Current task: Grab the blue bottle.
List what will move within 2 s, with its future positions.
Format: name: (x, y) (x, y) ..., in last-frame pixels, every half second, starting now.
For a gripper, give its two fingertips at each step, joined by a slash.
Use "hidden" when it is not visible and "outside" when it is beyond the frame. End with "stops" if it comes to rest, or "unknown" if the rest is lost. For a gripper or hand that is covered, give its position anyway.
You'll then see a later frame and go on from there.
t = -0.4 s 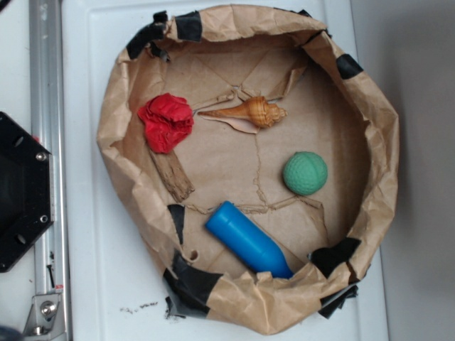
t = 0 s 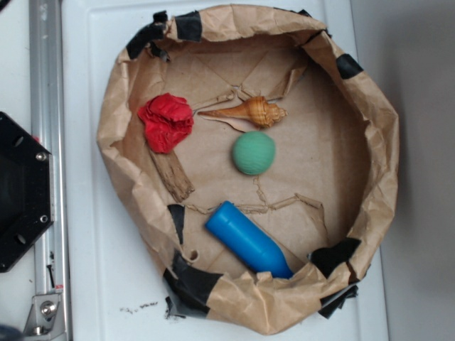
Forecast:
green ball: (253, 153) (207, 153) (212, 146) hidden hidden
blue bottle: (250, 242) (250, 242) (249, 242) (247, 246) (247, 254)
robot's right gripper: outside (151, 88)/(156, 173) (225, 121)/(229, 193) (254, 188)/(243, 252) (257, 226)/(242, 273)

